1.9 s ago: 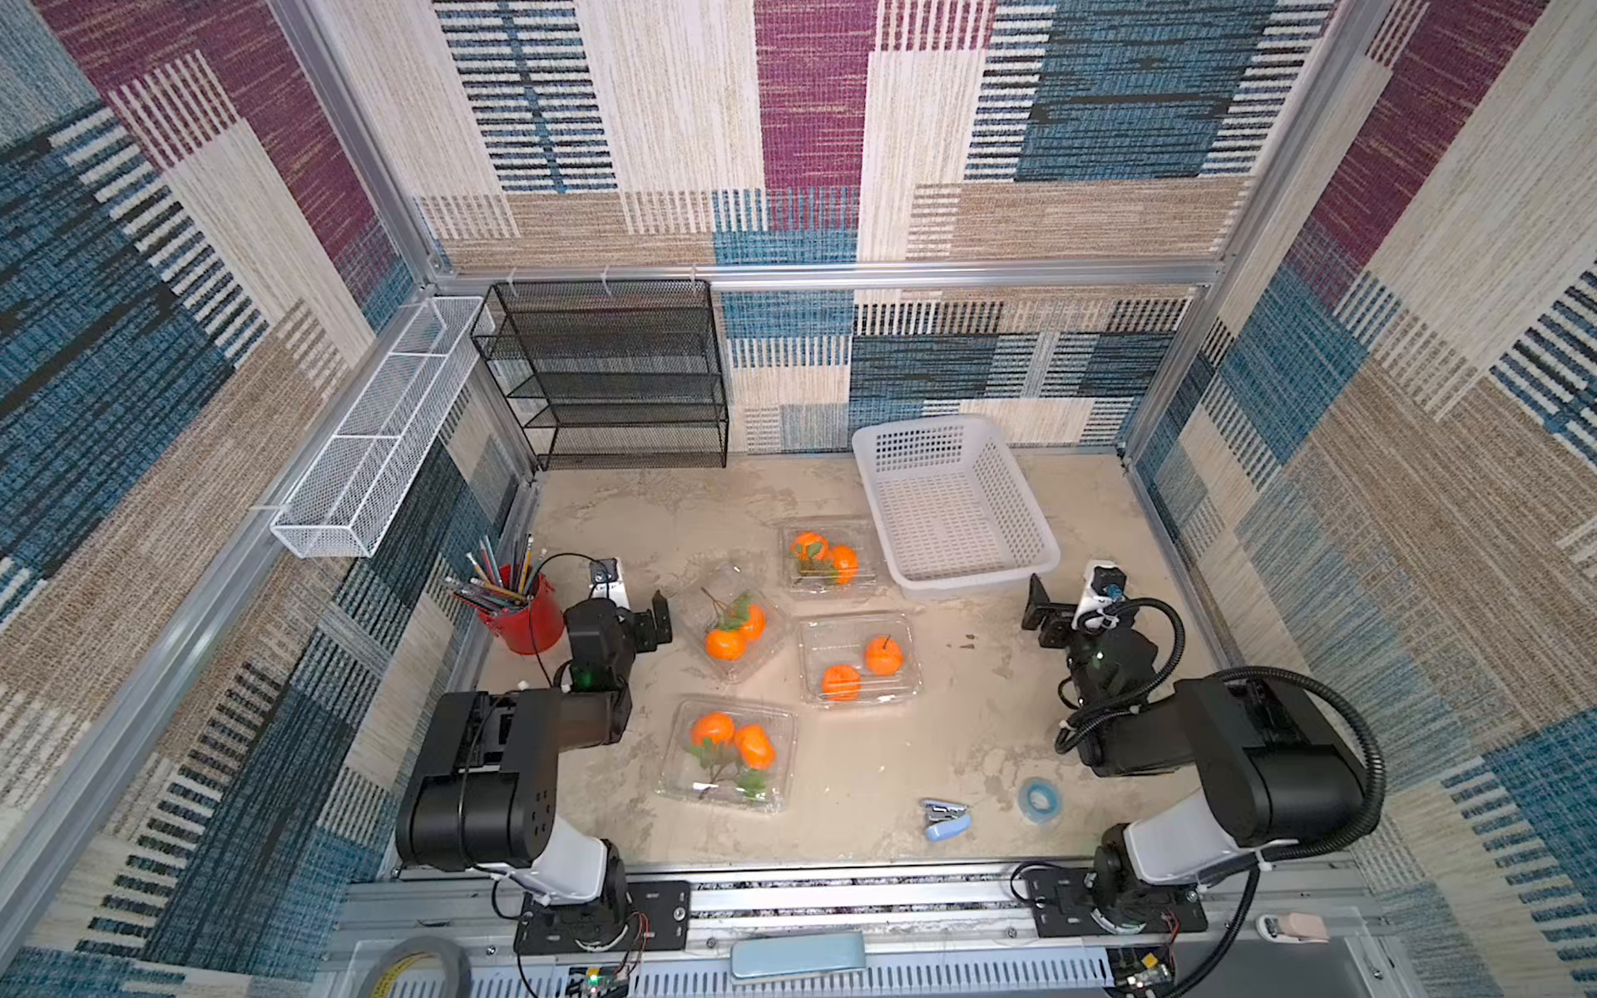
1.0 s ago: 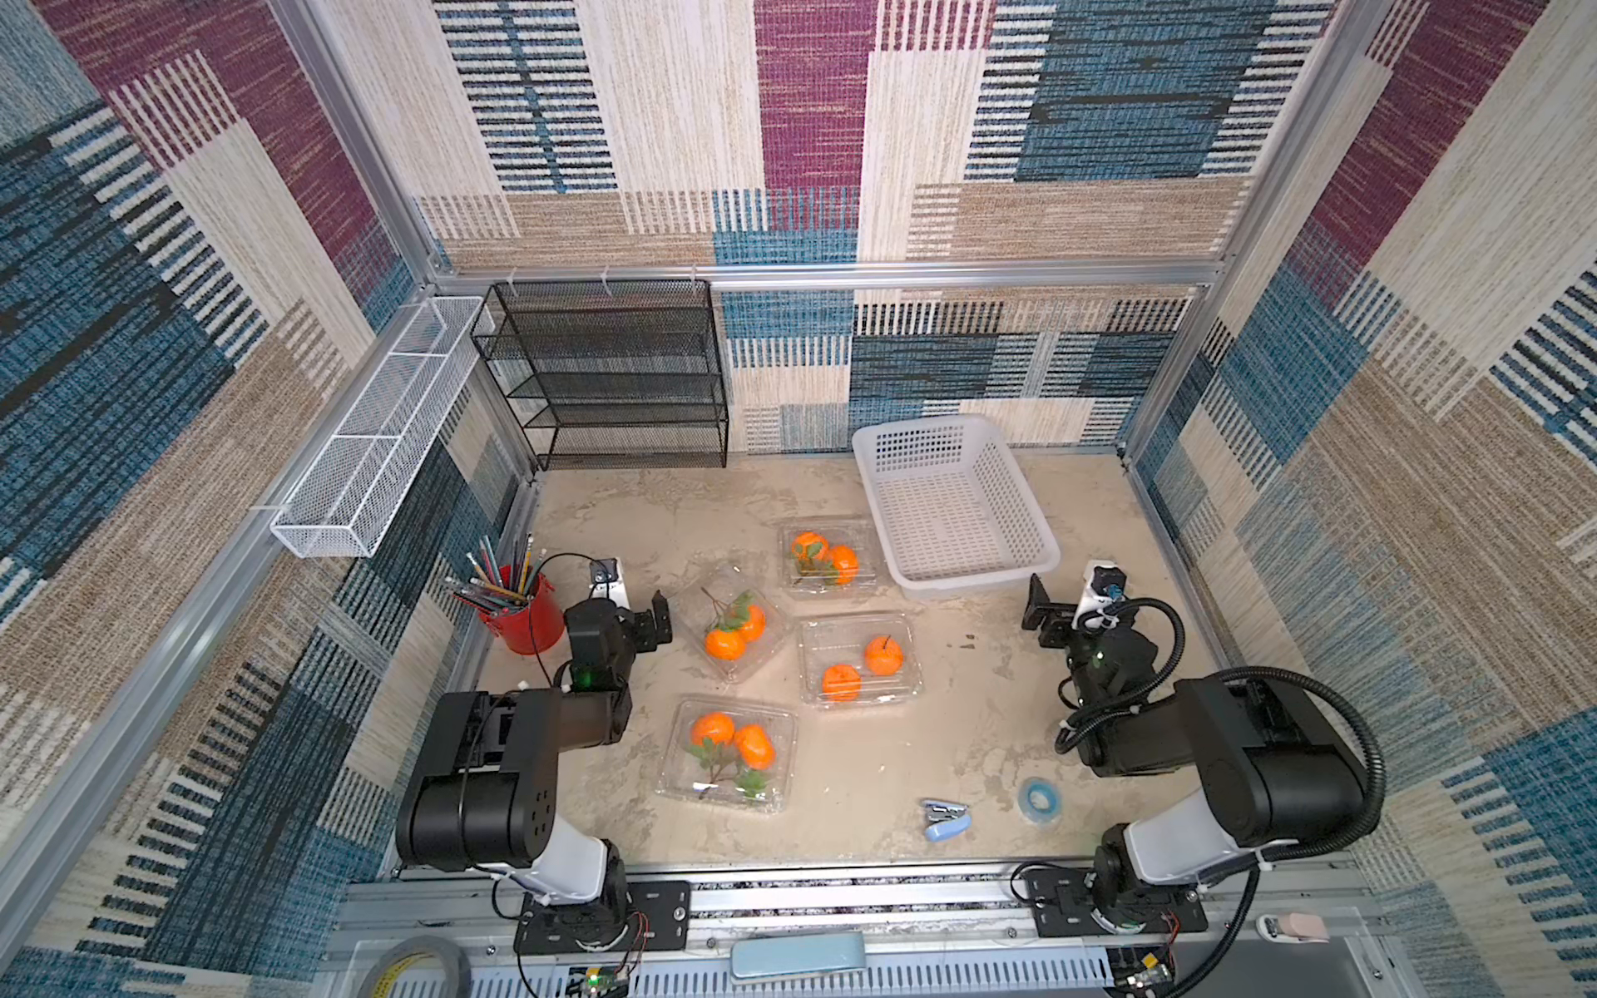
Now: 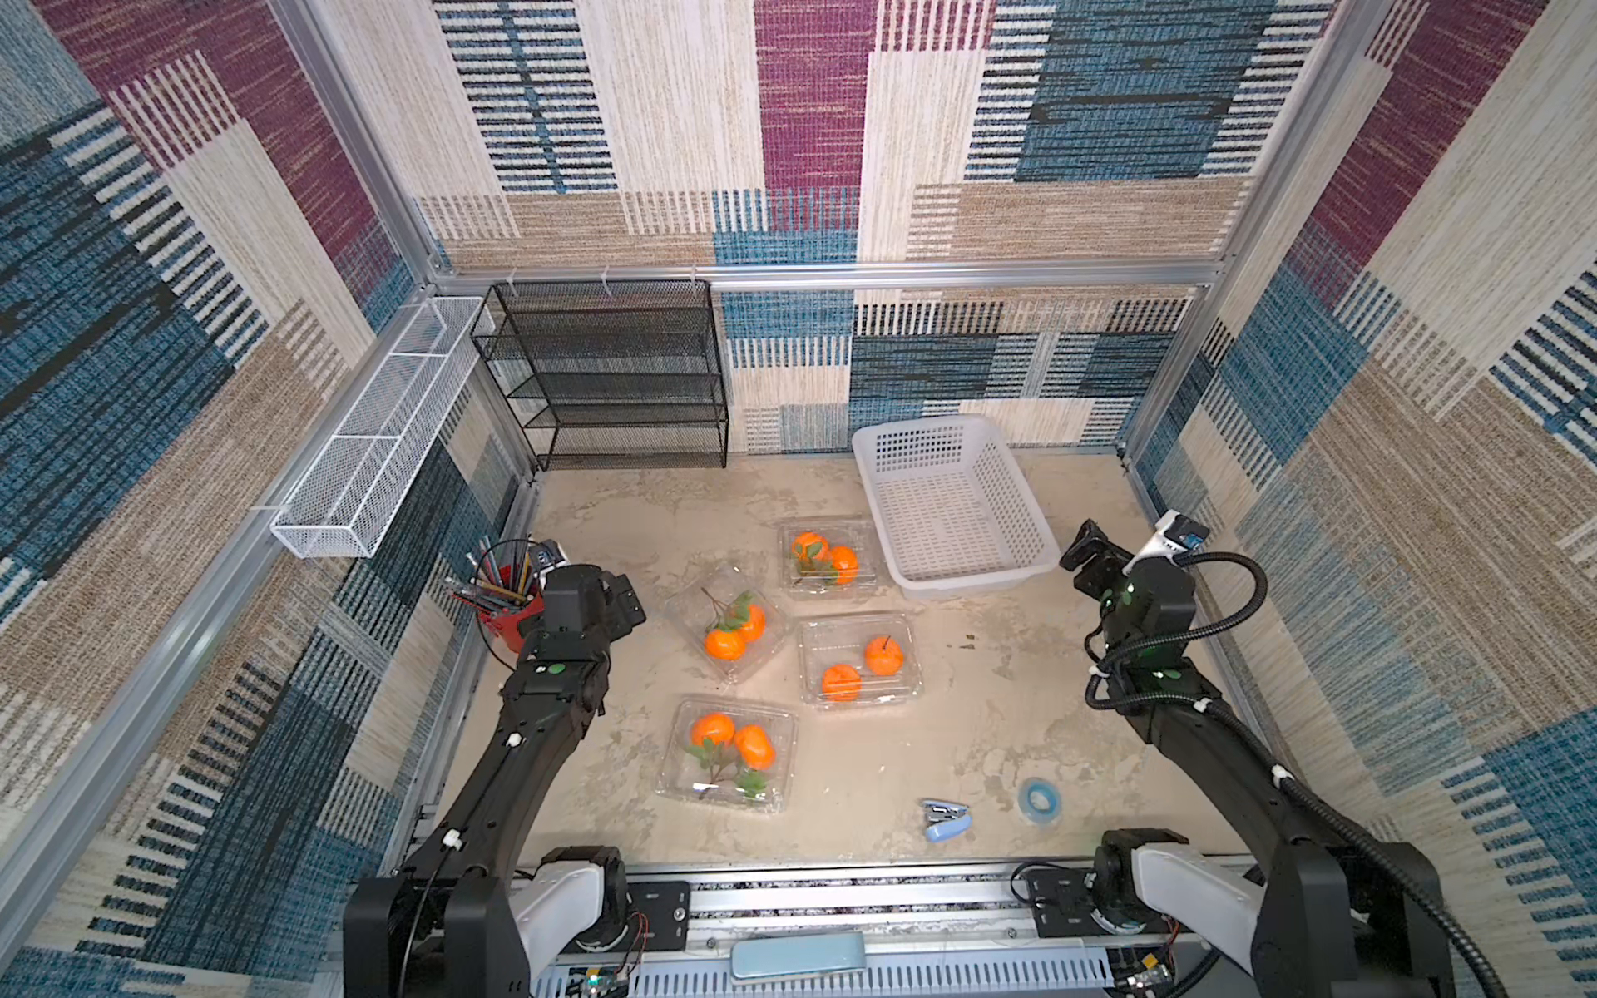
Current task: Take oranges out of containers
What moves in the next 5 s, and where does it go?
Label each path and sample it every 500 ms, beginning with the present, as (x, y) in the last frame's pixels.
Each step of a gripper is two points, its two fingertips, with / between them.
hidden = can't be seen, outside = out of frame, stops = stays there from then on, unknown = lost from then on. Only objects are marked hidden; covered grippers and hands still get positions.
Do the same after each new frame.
white plastic basket: (953, 504) (953, 504) (953, 504) (953, 504) (997, 512) (1079, 522) (1112, 508) stops
robot's left gripper: (552, 616)/(617, 586) (697, 608)/(749, 570) (789, 629)/(830, 582) (798, 613)/(835, 563) (812, 600)/(847, 550) (828, 590)/(861, 539) (832, 572)/(866, 520) (831, 579)/(864, 527) (808, 586)/(849, 537) (776, 571)/(819, 528) (776, 564)/(818, 522)
robot's right gripper: (1086, 524)/(1144, 556) (997, 508)/(1049, 534) (871, 515)/(918, 521) (863, 511)/(894, 512) (904, 521)/(911, 520) (1004, 530)/(1011, 529) (1030, 502)/(1037, 501) (1021, 502)/(1047, 496) (957, 471)/(1017, 463) (906, 539)/(953, 558) (873, 537)/(910, 559)

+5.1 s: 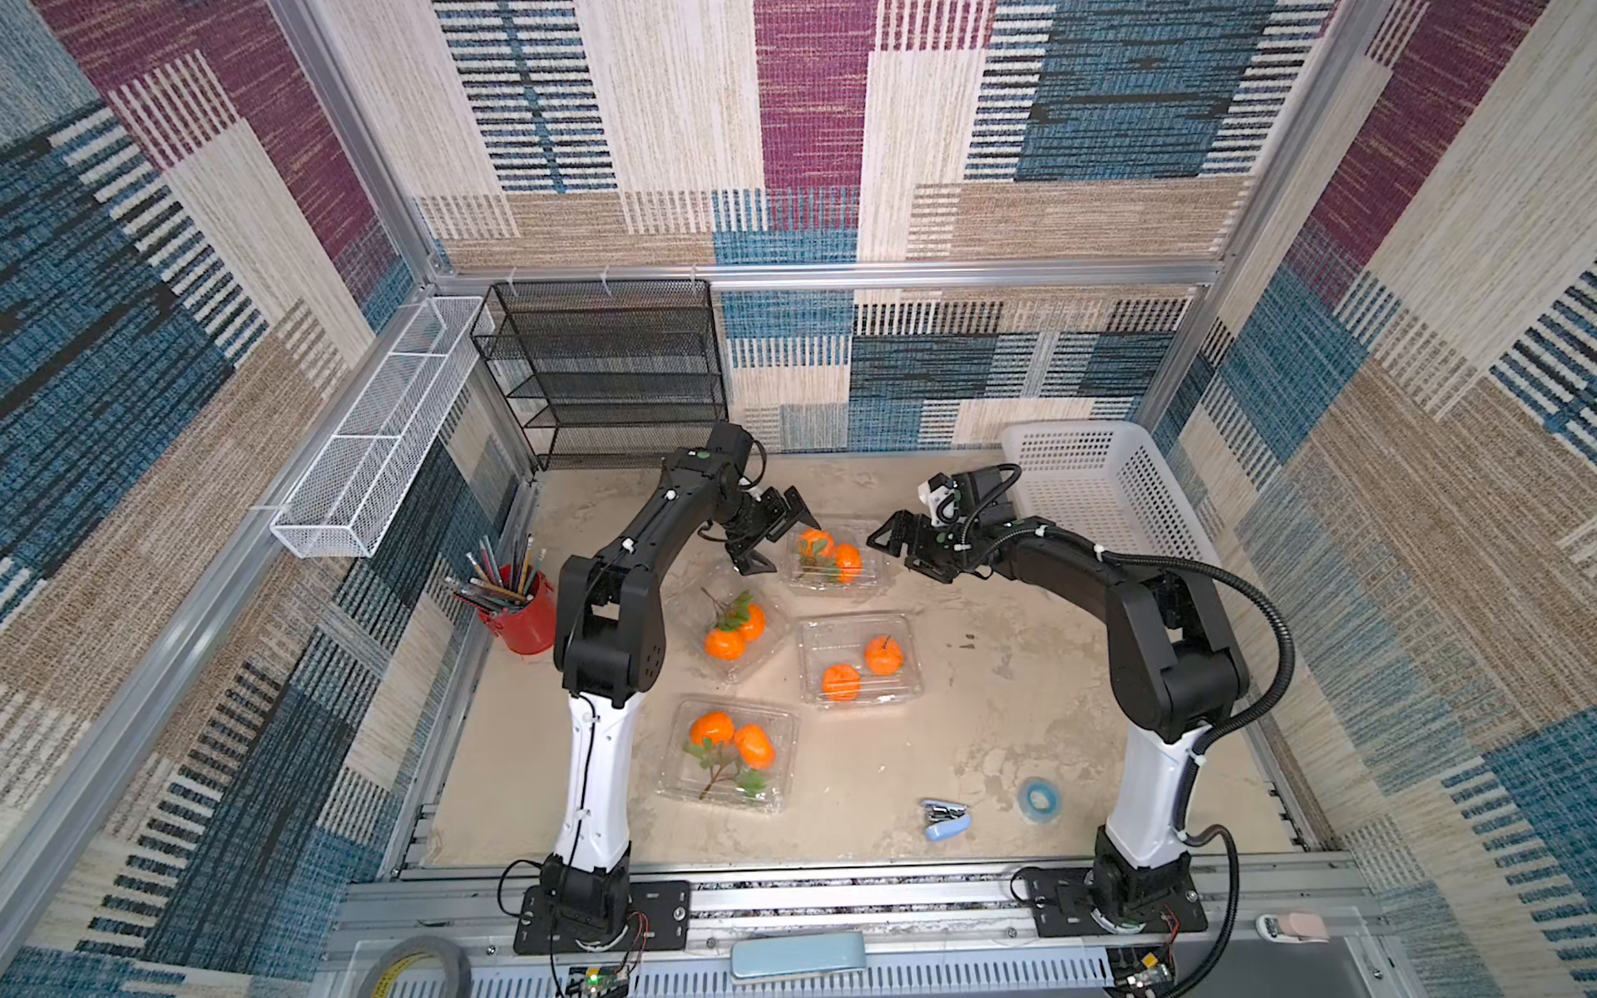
clear clamshell container: (831, 554) (836, 556) (866, 546) (868, 551) (868, 551) (866, 551) (862, 550) (863, 547) (865, 550) (870, 549) (868, 536)
pair of oranges on a leafy stem: (829, 556) (831, 556) (861, 549) (863, 554) (863, 554) (861, 554) (859, 550) (862, 547) (867, 554) (872, 544) (873, 526)
robot's left gripper: (778, 567)/(819, 527) (786, 560)/(825, 521) (817, 549)/(856, 511) (804, 558)/(844, 520) (806, 559)/(846, 520) (810, 564)/(850, 526) (816, 557)/(854, 518) (819, 558)/(856, 517) (818, 540)/(853, 498) (799, 526)/(834, 481) (820, 552)/(839, 505)
robot's right gripper: (868, 541)/(903, 561) (858, 540)/(887, 557) (890, 536)/(914, 552) (914, 533)/(945, 558) (906, 540)/(928, 559) (904, 534)/(922, 552) (902, 535)/(914, 550) (897, 533)/(904, 546) (899, 540)/(901, 548) (902, 530)/(903, 538) (903, 514)/(903, 522)

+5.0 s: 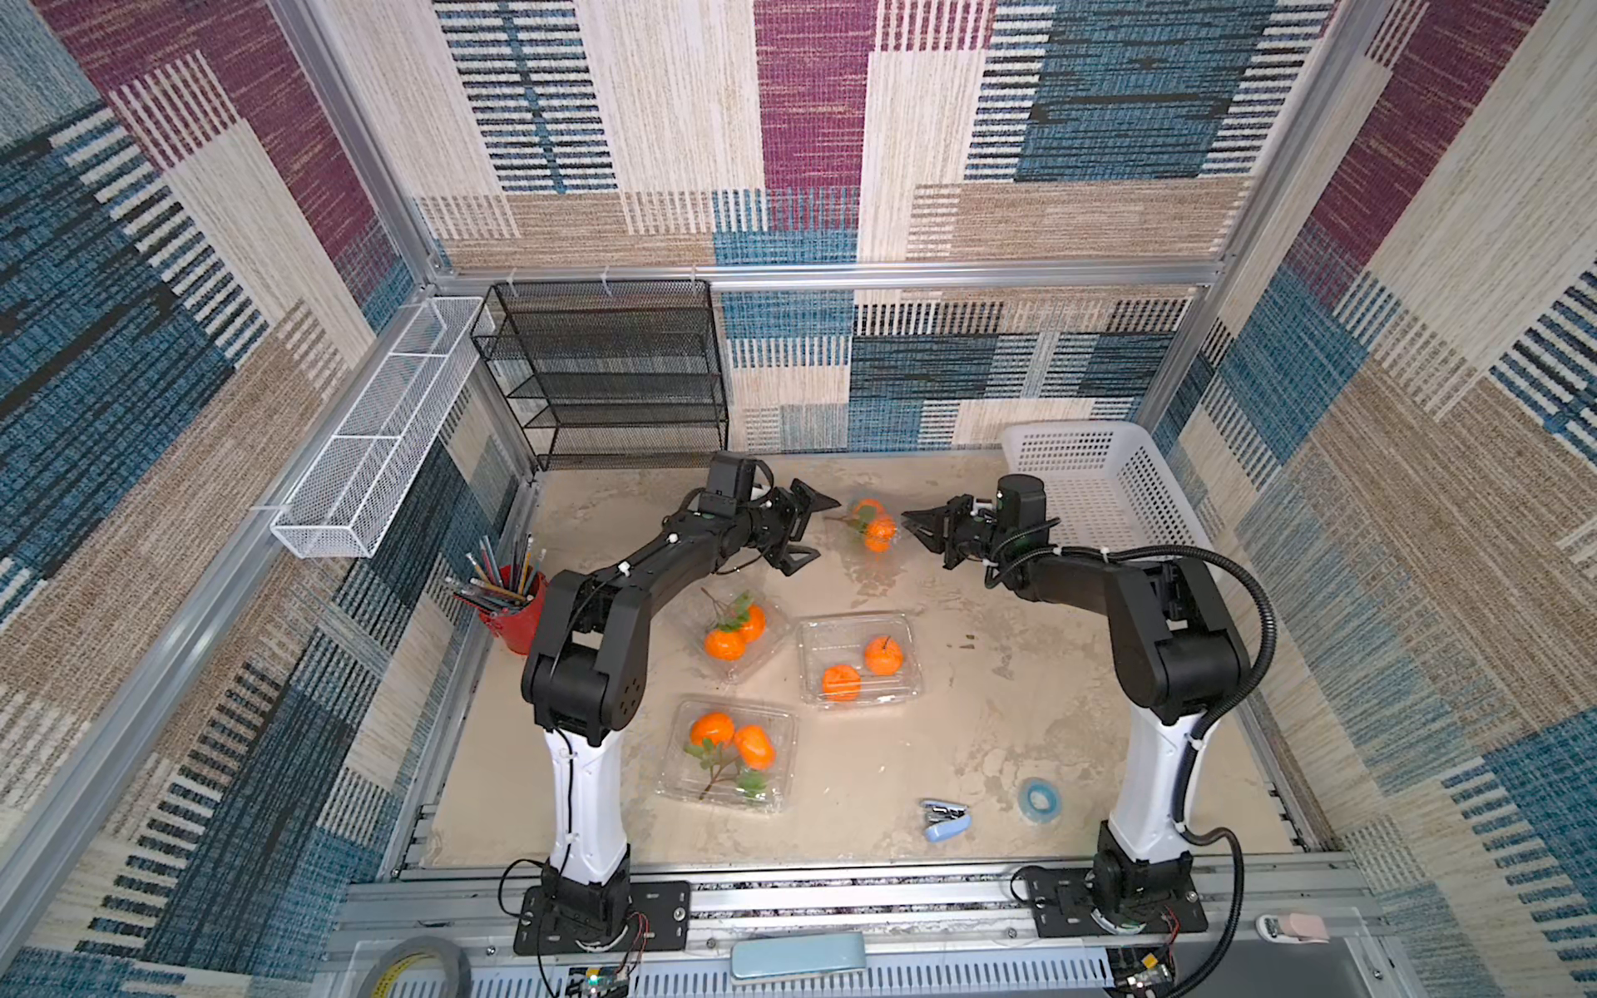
robot's left gripper: (820, 552)/(839, 505) (844, 565)/(856, 521) (849, 570)/(858, 528) (851, 570)/(861, 530) (853, 565)/(862, 524) (852, 569)/(861, 528) (853, 571)/(862, 531) (853, 576)/(862, 536) (854, 574)/(863, 534) (857, 574)/(866, 534) (863, 589)/(874, 550)
robot's right gripper: (903, 514)/(903, 522) (904, 506)/(903, 515) (904, 515)/(903, 523) (904, 515)/(904, 523) (902, 519)/(901, 526) (900, 523)/(900, 530) (892, 525)/(892, 533) (890, 525)/(889, 534) (877, 524)/(875, 537) stops

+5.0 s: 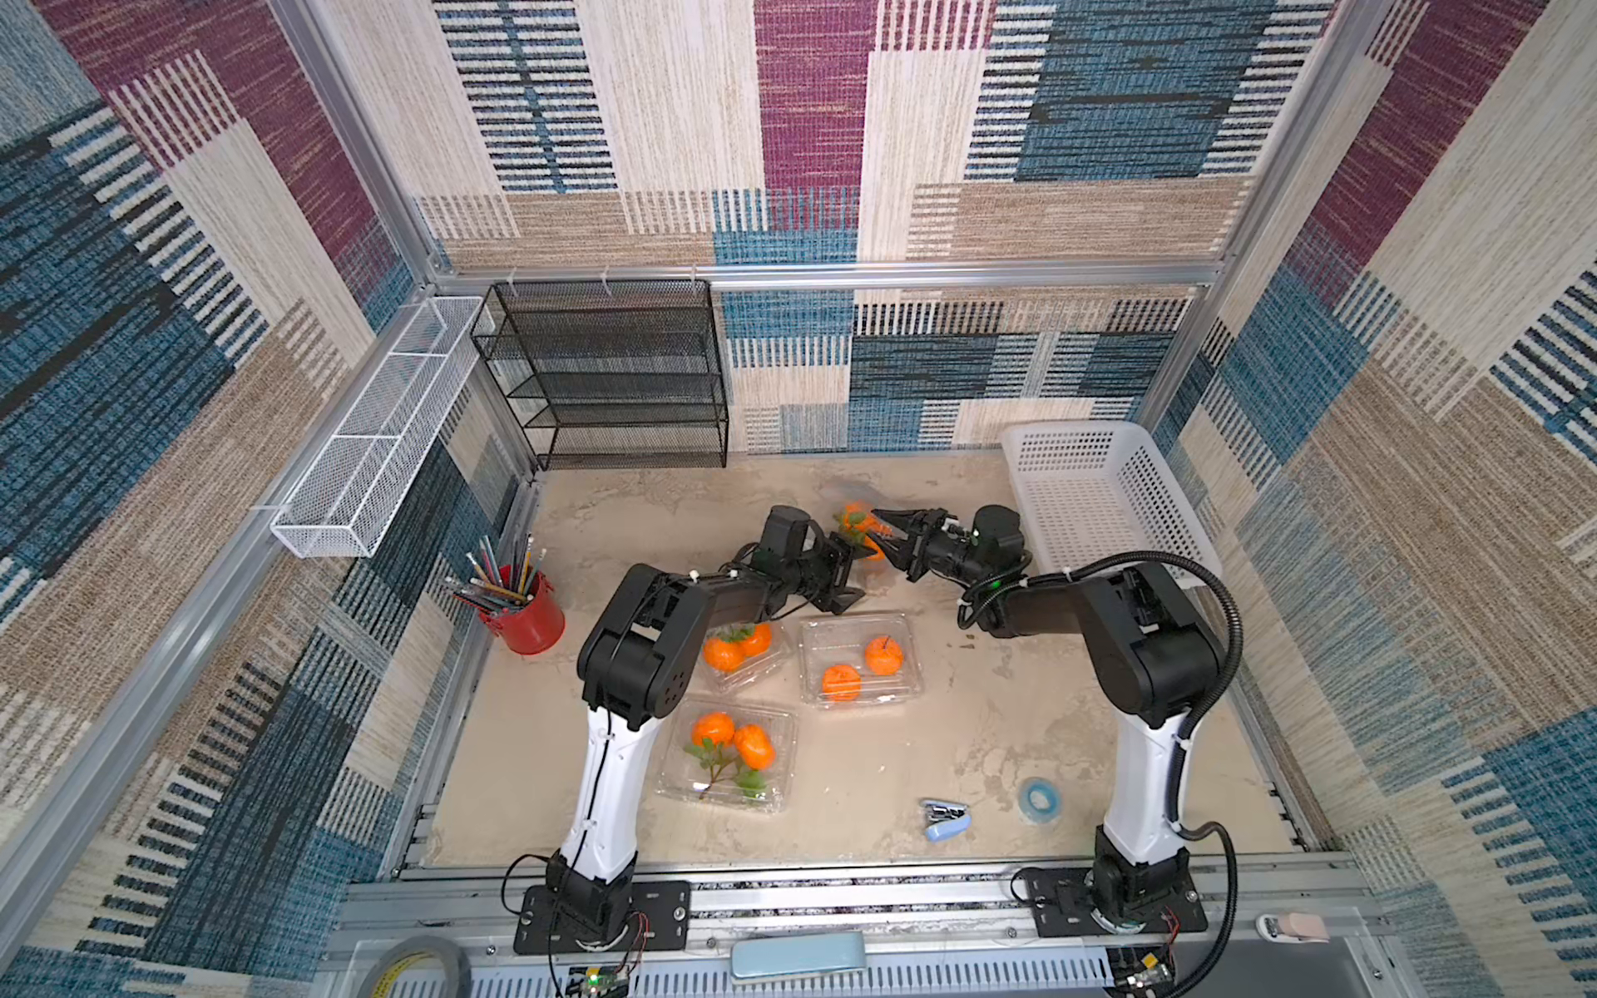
clear clamshell container: (861, 534) (856, 526) (858, 526) (861, 531) (876, 521) (876, 522) (871, 549) (881, 564) (877, 564) (876, 564) (884, 552)
pair of oranges on a leafy stem: (861, 531) (853, 529) (856, 531) (856, 529) (871, 519) (871, 519) (868, 544) (878, 564) (876, 562) (878, 557) (880, 530)
robot's left gripper: (863, 589)/(874, 550) (863, 598)/(874, 559) (835, 578)/(849, 536) (802, 530)/(832, 487) (800, 510)/(839, 489) (805, 506)/(845, 484) (827, 527)/(864, 506) (851, 557)/(885, 547) (850, 580)/(877, 576) (866, 588)/(869, 588) (875, 560)/(877, 559)
robot's right gripper: (874, 511)/(869, 531) (876, 512)/(870, 533) (888, 503)/(880, 533) (894, 473)/(893, 524) (891, 498)/(920, 535) (898, 521)/(923, 548) (905, 569)/(923, 583) (911, 580)/(928, 590) (912, 578)/(927, 588) (911, 575)/(927, 584) (906, 562)/(924, 573)

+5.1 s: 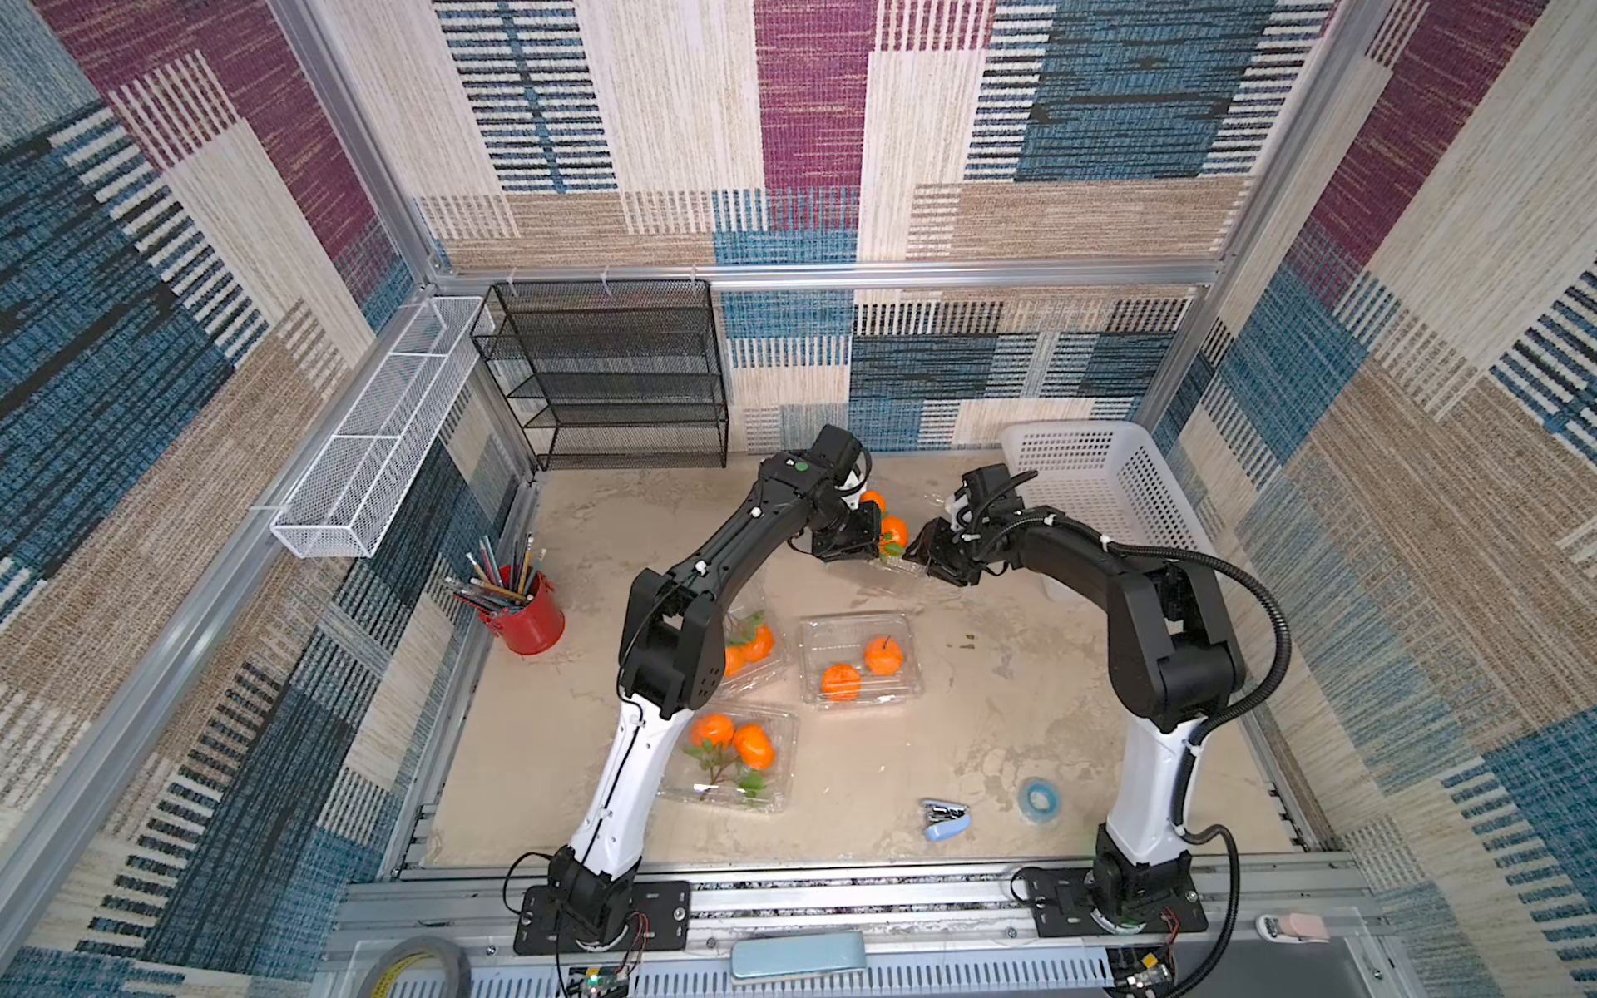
pair of oranges on a leafy stem: (881, 524) (877, 504) (887, 493) (889, 491) (892, 489) (919, 485) (984, 474) (1049, 463) (1072, 467) (1067, 481) (1066, 487)
robot's left gripper: (875, 554)/(878, 554) (872, 537)/(875, 535) (896, 519)/(898, 517) (900, 523)/(902, 521) (907, 518)/(909, 516) (893, 527)/(905, 511) (903, 489)/(938, 451) (949, 522)/(1000, 501) (935, 499)/(994, 489) (894, 533)/(954, 522) (833, 529)/(898, 519)
robot's right gripper: (904, 555)/(925, 569) (908, 499)/(944, 533) (893, 493)/(914, 526) (898, 486)/(908, 516) (899, 484)/(907, 510) (915, 470)/(924, 496) (998, 430)/(1005, 458) (1087, 444)/(1094, 472) (1091, 434)/(1103, 477) (1051, 404)/(1077, 449) (947, 514)/(978, 542)

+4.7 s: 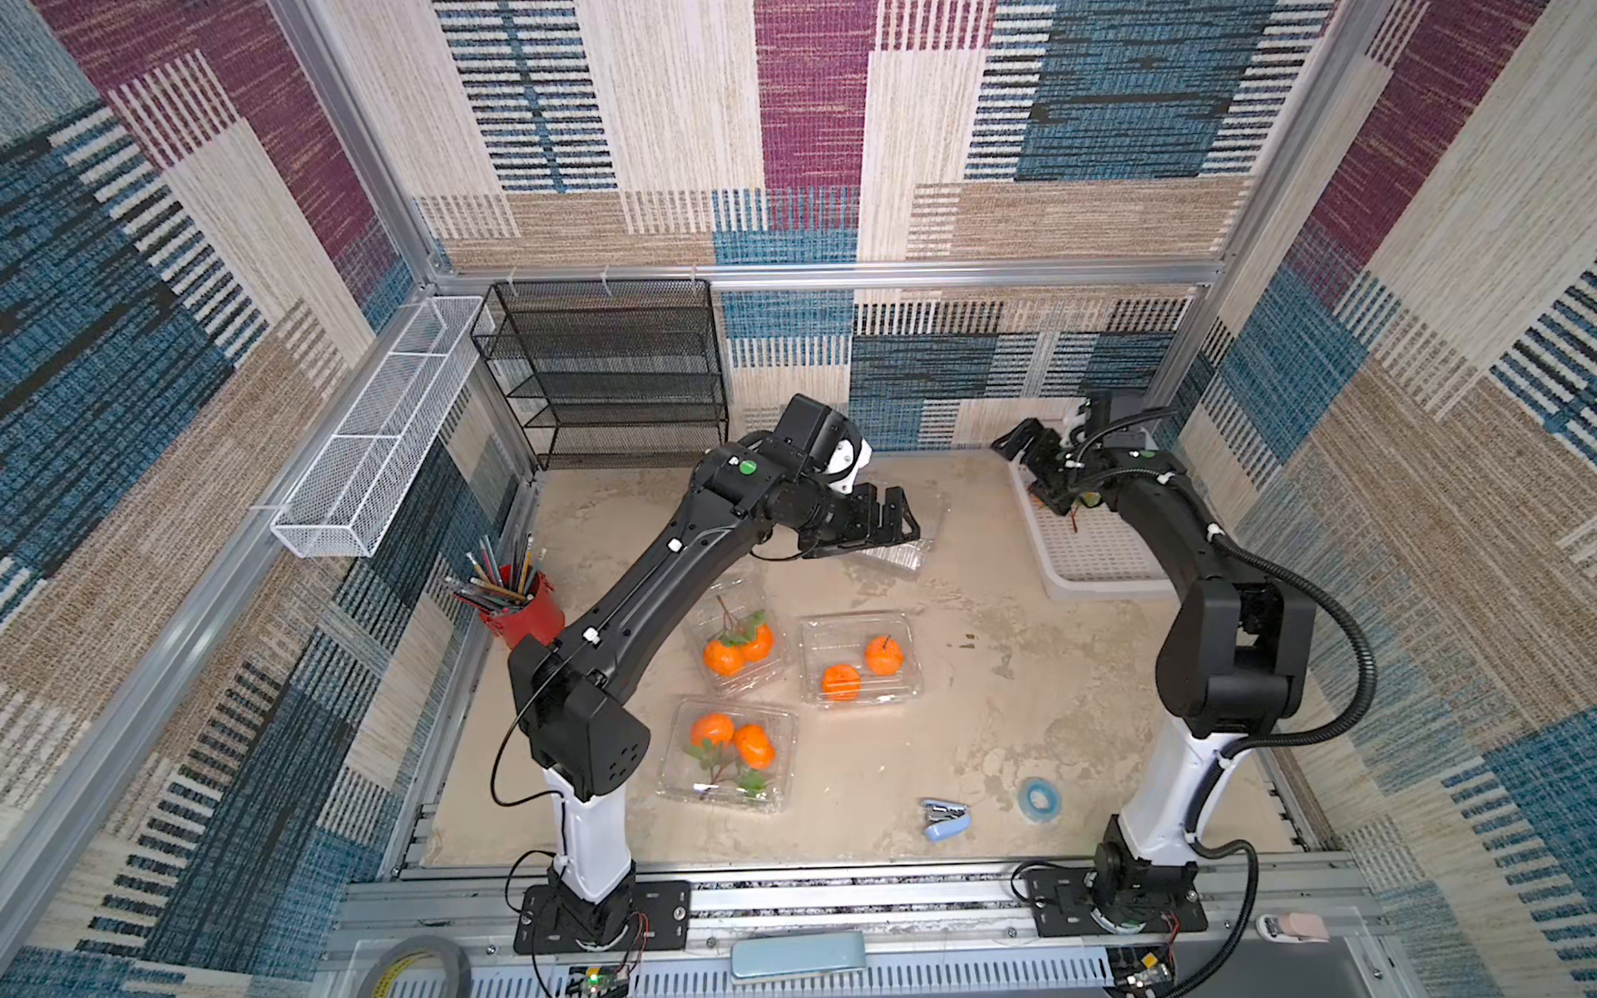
clear clamshell container: (883, 541) (883, 541) (876, 541) (856, 536) (856, 532) (856, 529) (853, 524) (863, 514) (912, 501) (939, 494) (941, 494)
robot's left gripper: (857, 545)/(920, 534) (809, 522)/(876, 518) (752, 514)/(818, 501) (779, 527)/(840, 505) (780, 545)/(839, 518) (787, 555)/(843, 523) (787, 566)/(841, 532) (786, 570)/(838, 535) (785, 574)/(837, 537) (783, 562)/(836, 525) (777, 583)/(829, 546)
robot's right gripper: (995, 444)/(1030, 484) (925, 530)/(952, 554) (899, 560)/(914, 572) (895, 537)/(904, 542) (948, 486)/(954, 488) (888, 497)/(909, 505) (884, 534)/(900, 538) (912, 538)/(916, 539) (977, 497)/(981, 498) (975, 479)/(1004, 481) (925, 439)/(981, 449)

